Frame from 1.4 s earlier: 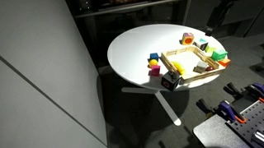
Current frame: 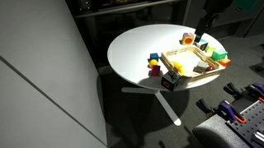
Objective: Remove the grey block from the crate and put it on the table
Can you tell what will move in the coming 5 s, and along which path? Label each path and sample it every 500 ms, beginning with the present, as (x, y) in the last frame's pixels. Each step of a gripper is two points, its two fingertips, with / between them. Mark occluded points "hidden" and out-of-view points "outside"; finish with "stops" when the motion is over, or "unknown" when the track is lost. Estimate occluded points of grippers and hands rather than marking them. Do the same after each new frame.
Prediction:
grey block: (201, 67) (201, 67) (201, 67) (201, 67) (201, 67) (201, 67) (201, 67) (201, 67) (201, 66) (202, 63) (202, 61)
black robot gripper: (197, 42)/(204, 37) (195, 49)/(203, 45) (194, 55)/(203, 50) (195, 58)/(204, 51) (195, 59)/(204, 51) (196, 60)/(205, 52) (197, 63)/(205, 56) (195, 66)/(205, 59) (195, 66)/(205, 59) (195, 64)/(205, 57) (195, 63)/(205, 56)

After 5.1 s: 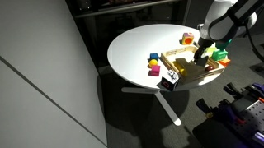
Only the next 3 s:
grey block: (202, 60) (204, 52) (206, 44) (211, 44) (209, 50) stops
black robot gripper: (195, 62)/(205, 55) (197, 54)/(207, 48) (199, 46)/(210, 40) (203, 45)/(214, 39) (200, 50)/(216, 39) (200, 49)/(214, 42) (205, 47)/(217, 42)

